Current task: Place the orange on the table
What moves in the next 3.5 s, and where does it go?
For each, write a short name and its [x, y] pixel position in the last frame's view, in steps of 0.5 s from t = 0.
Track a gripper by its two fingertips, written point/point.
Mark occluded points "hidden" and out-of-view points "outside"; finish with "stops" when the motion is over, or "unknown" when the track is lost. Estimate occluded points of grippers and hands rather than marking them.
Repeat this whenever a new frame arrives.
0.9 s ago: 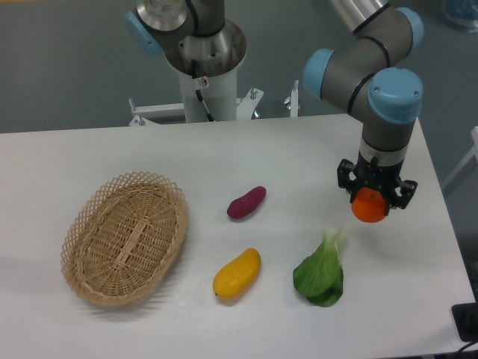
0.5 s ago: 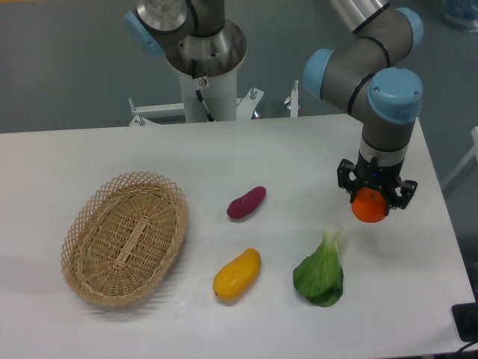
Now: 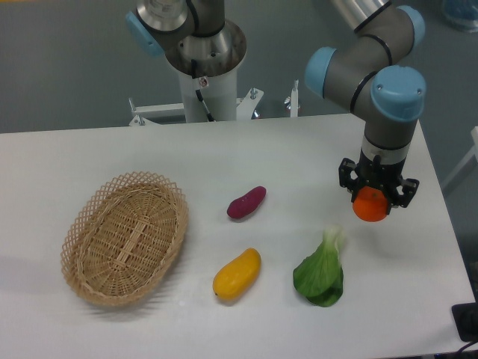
orange: [371, 205] [338, 198] [306, 193] [292, 193] [297, 198] [291, 199] stops
gripper: [379, 210]/[362, 204] [357, 210]/[341, 204] [306, 198]/[293, 190] [293, 195]/[278, 184] [300, 200]/[270, 178] [321, 203]/[289, 182] [356, 199]/[319, 182] [393, 203]/[352, 188]

